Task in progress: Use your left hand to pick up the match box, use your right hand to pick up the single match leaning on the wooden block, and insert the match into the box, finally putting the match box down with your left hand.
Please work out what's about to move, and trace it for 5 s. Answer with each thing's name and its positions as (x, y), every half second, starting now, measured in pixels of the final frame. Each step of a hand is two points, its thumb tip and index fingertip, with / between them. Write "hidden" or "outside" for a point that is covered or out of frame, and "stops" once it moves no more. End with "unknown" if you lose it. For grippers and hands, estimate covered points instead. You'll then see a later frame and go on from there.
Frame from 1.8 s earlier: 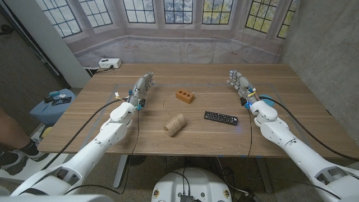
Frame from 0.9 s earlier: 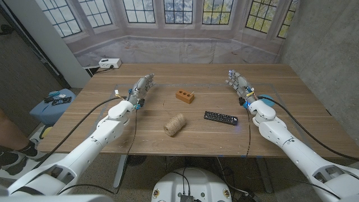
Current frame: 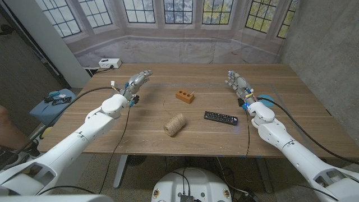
left robot hand: (148, 74)/(151, 71) (144, 72)/(147, 69) (142, 72)/(144, 68) (142, 74)/(140, 68) (141, 76)/(135, 69) (139, 78)/(131, 69) (136, 78)/(125, 68) (132, 78)/(125, 64) (131, 78)/(129, 64) (130, 81)/(131, 66) (130, 86)/(132, 70)
right robot hand: (232, 74)/(229, 71) (232, 73)/(229, 71) (233, 72)/(229, 70) (232, 73)/(228, 70) (230, 74)/(227, 71) (229, 74)/(225, 72) (228, 75)/(225, 72) stops

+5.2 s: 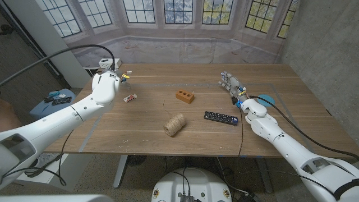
left robot hand: (130, 88)/(132, 72) (131, 91)/(133, 75) (132, 94)/(135, 79) (133, 97)/(135, 82) (134, 99)/(135, 84) (135, 100)/(135, 85) (135, 101)/(136, 87) (136, 101)/(135, 88) stops

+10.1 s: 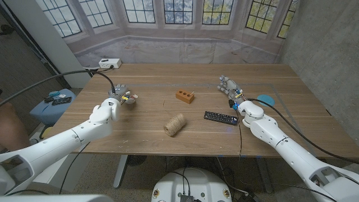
small red and white matchbox: (132, 98) (132, 98) (132, 98) (132, 99) (133, 99) (134, 99) (134, 99) (136, 98) (139, 96) (143, 94) (147, 92)
left robot hand: (135, 103)/(130, 93) (135, 102)/(130, 93) (135, 102)/(131, 93) (135, 102)/(131, 93) (135, 102)/(131, 94) (135, 102)/(132, 94) (136, 101)/(132, 93) (138, 100)/(134, 92) (141, 98)/(137, 91) (145, 96)/(140, 90) (148, 94)/(144, 88)

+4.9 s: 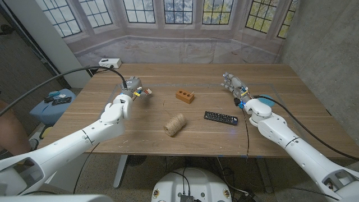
small red and white matchbox: (146, 93) (151, 91) (154, 90) (157, 90) (158, 90) (158, 90) (160, 89) (161, 88) stops
left robot hand: (148, 95)/(144, 89) (152, 93)/(148, 88) (155, 93)/(151, 87) (157, 92)/(154, 87) (157, 92)/(155, 87) (157, 91)/(156, 86) (158, 90)/(157, 86) (159, 90)/(158, 86) stops
right robot hand: (226, 75)/(223, 75) (226, 74)/(223, 74) (225, 73)/(222, 73) (224, 74)/(221, 74) (220, 74)/(217, 74) (217, 75)/(214, 75) (215, 77)/(212, 77) (213, 79)/(211, 78) (210, 81)/(211, 79) (208, 83)/(209, 80) (205, 84)/(206, 80)

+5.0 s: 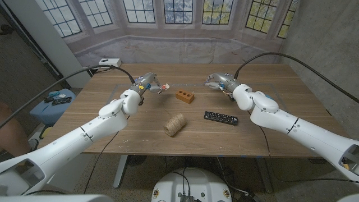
small red and white matchbox: (164, 89) (164, 89) (165, 88) (167, 88) (168, 88) (170, 89) (171, 89) (171, 90) (171, 92) stops
left robot hand: (162, 89)/(160, 86) (162, 89)/(161, 86) (163, 89)/(162, 86) (164, 89)/(163, 85) (166, 88)/(164, 86) (167, 88)/(166, 86) (168, 89)/(167, 86) (167, 90)/(166, 87) (167, 91)/(167, 88) stops
right robot hand: (205, 84)/(206, 80) (200, 85)/(202, 80) (196, 87)/(198, 81) (194, 89)/(195, 81) (194, 89)/(194, 80) (193, 89)/(193, 79) (193, 89)/(192, 79) (192, 90)/(191, 80) (191, 90)/(191, 81) stops

